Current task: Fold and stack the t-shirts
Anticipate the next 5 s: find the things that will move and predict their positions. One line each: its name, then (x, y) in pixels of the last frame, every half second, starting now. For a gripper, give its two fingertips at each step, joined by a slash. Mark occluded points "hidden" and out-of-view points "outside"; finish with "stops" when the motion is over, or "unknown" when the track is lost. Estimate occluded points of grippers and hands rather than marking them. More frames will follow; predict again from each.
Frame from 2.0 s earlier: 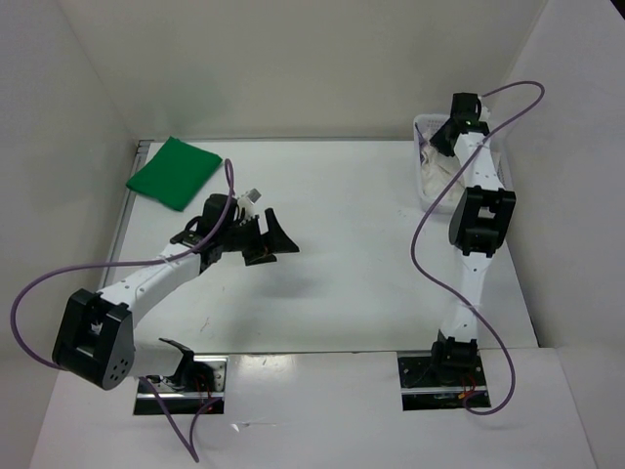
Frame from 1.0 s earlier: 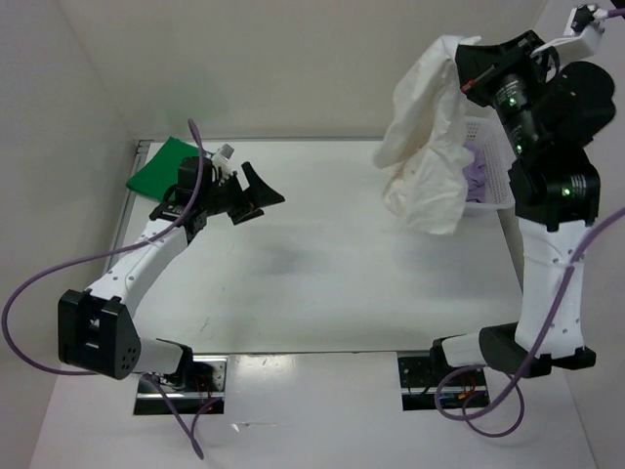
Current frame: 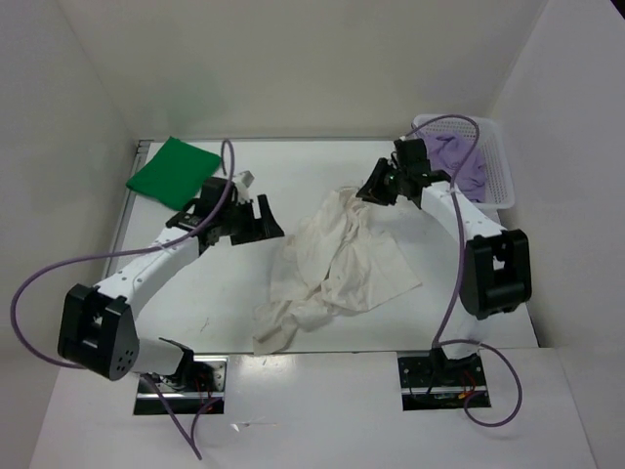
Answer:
white t-shirt: (334, 269) (334, 267) (334, 267) (333, 266) (332, 266) (332, 266) (331, 265) (328, 255) (312, 233) (308, 206) (311, 157)
robot's left gripper: (261, 238)/(283, 233) (293, 266)/(314, 266) (309, 268)/(313, 268) (273, 214)/(273, 214) (292, 252)/(308, 251) (300, 271)/(314, 269) (314, 256)/(315, 256) (267, 202)/(267, 202) (223, 139)/(223, 139) (191, 112)/(191, 112) (139, 86)/(139, 86)
robot's right gripper: (358, 195)/(363, 197) (382, 242)/(392, 248) (396, 243)/(410, 254) (389, 254)/(389, 254) (392, 245)/(392, 245) (391, 245)/(391, 245) (390, 245)/(390, 245) (394, 226)/(394, 226) (398, 185)/(398, 185) (415, 130)/(415, 130) (469, 33)/(469, 33)

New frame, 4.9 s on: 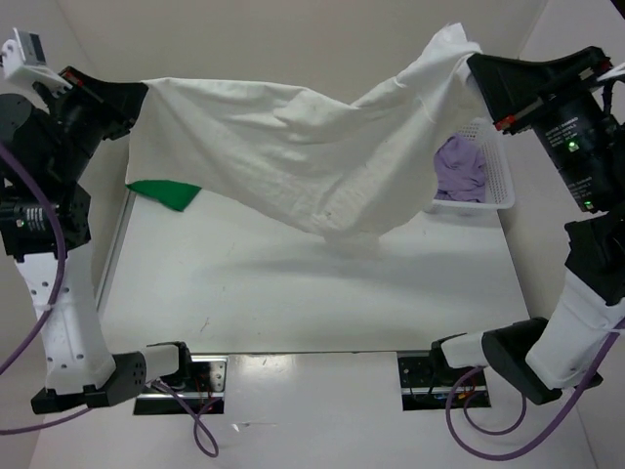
white t-shirt: (305, 145) (336, 209) (303, 209) (294, 210) (294, 211) (293, 212) (293, 212) (293, 212) (296, 212) (306, 214) (316, 216)
robot's left gripper: (143, 82)/(143, 82) (193, 172)/(193, 172) (191, 172)/(201, 163) (167, 207)/(174, 200) (175, 246)/(181, 234) (177, 231)/(177, 231) (172, 218)/(172, 218) (191, 228)/(191, 228) (203, 225)/(203, 225) (132, 78)/(132, 78) (149, 86)/(149, 86)
robot's right gripper: (467, 52)/(467, 52) (382, 58)/(382, 58) (348, 97)/(358, 105) (343, 169)/(343, 169) (365, 253)/(365, 253) (363, 259)/(369, 262) (360, 299)/(368, 306) (352, 304)/(357, 309) (355, 264)/(355, 264) (430, 52)/(430, 52) (432, 23)/(432, 23)

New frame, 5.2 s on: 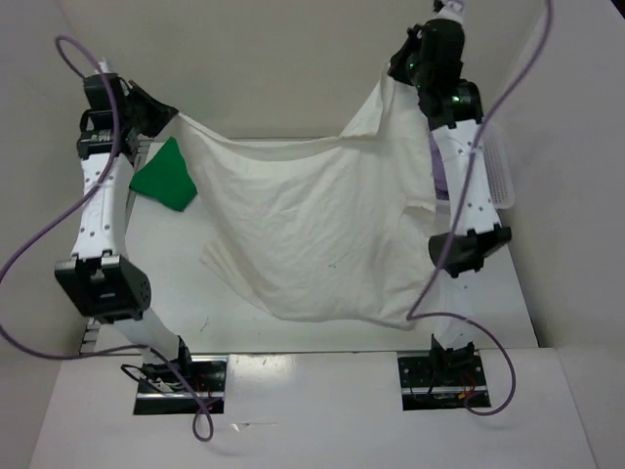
white t-shirt: (320, 217) (290, 154) (308, 113) (308, 196) (309, 198) (310, 201) (311, 202) (311, 198) stops
robot's left gripper: (176, 109)/(176, 109) (162, 57)/(162, 57) (166, 107)/(166, 107) (193, 229)/(193, 229) (186, 249)/(186, 249) (191, 251)/(191, 251) (193, 233)/(193, 233) (195, 225)/(195, 225) (199, 212)/(199, 212) (184, 218)/(204, 199) (200, 258)/(205, 249)
robot's right gripper: (392, 57)/(392, 57) (396, 31)/(396, 31) (412, 80)/(412, 80) (397, 246)/(397, 246) (402, 282)/(402, 282) (401, 253)/(401, 253) (401, 205)/(401, 205) (396, 178)/(396, 178) (406, 178)/(406, 178) (404, 177)/(413, 181) (408, 214)/(408, 214)

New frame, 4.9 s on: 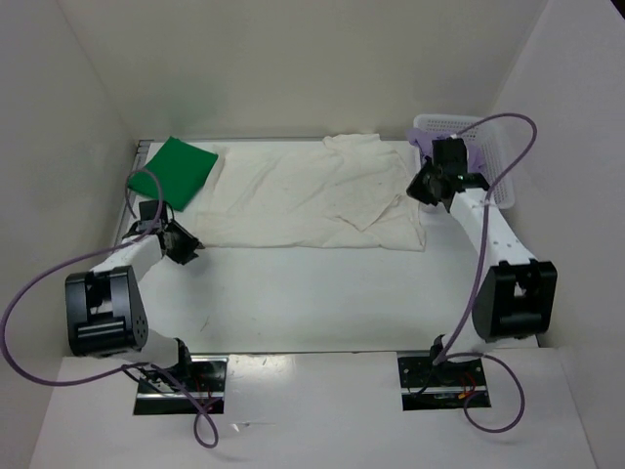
white t-shirt: (311, 196) (311, 196) (311, 196) (311, 196) (309, 198) (309, 218) (309, 225) stops
robot's left gripper: (197, 253)/(202, 246) (199, 250)/(204, 242) (201, 249)/(204, 243) (202, 242)/(202, 242) (200, 245)/(200, 245) (183, 267)/(183, 267) (172, 284)/(188, 257) (241, 239)/(242, 238) (270, 261)/(272, 261) (258, 268)/(260, 267) (250, 272)/(251, 272)
robot's right gripper: (410, 193)/(410, 193) (409, 240)/(415, 244) (416, 246)/(423, 254) (421, 245)/(427, 254) (422, 244)/(422, 244) (434, 262)/(434, 262) (435, 246)/(445, 263) (368, 255)/(369, 256) (366, 261)/(372, 266) (365, 261)/(369, 264) (364, 255)/(365, 256)

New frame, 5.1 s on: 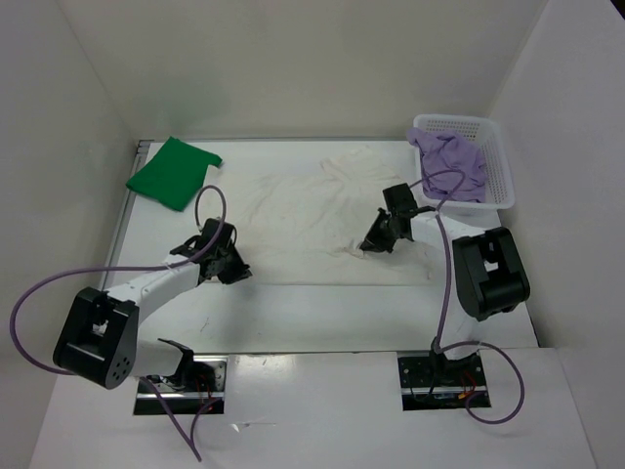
white t-shirt: (309, 225) (309, 225) (309, 225) (309, 228) (309, 239) (309, 245) (309, 247) (309, 252) stops
robot's left gripper: (248, 274)/(249, 273) (249, 258)/(250, 257) (259, 260)/(261, 259) (270, 277)/(272, 276) (255, 306)/(257, 305) (247, 298)/(249, 296) (245, 300)/(248, 298) (251, 316)/(254, 314) (230, 220)/(232, 219) (196, 208)/(205, 201) (189, 207)/(199, 199)
robot's right gripper: (362, 248)/(362, 248) (342, 208)/(349, 212) (334, 263)/(334, 263) (322, 272)/(322, 272) (325, 287)/(325, 287) (330, 300)/(330, 300) (363, 287)/(363, 287) (362, 311)/(362, 311) (363, 261)/(363, 261) (349, 237)/(349, 237) (345, 233)/(345, 233)

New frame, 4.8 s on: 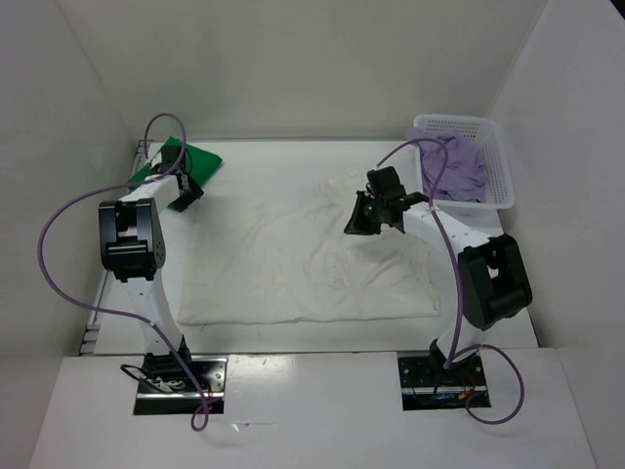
white t-shirt: (309, 257) (309, 257) (309, 257) (309, 257) (309, 257) (309, 257) (308, 256) (308, 261) (308, 269) (308, 275) (308, 278)
robot's left gripper: (187, 206)/(197, 198) (193, 204)/(198, 200) (199, 201)/(199, 201) (200, 199)/(200, 199) (203, 201)/(203, 201) (204, 201)/(204, 201) (201, 192)/(201, 192) (194, 201)/(194, 201) (183, 220)/(183, 220) (181, 237)/(181, 237) (176, 249)/(177, 248)
robot's right gripper: (346, 231)/(346, 231) (342, 232)/(343, 232) (336, 211)/(340, 213) (355, 166)/(364, 169) (360, 163)/(369, 166) (366, 166)/(366, 166) (378, 168)/(378, 168) (394, 196)/(394, 196) (409, 228)/(409, 228) (408, 253)/(408, 253) (414, 265)/(418, 267)

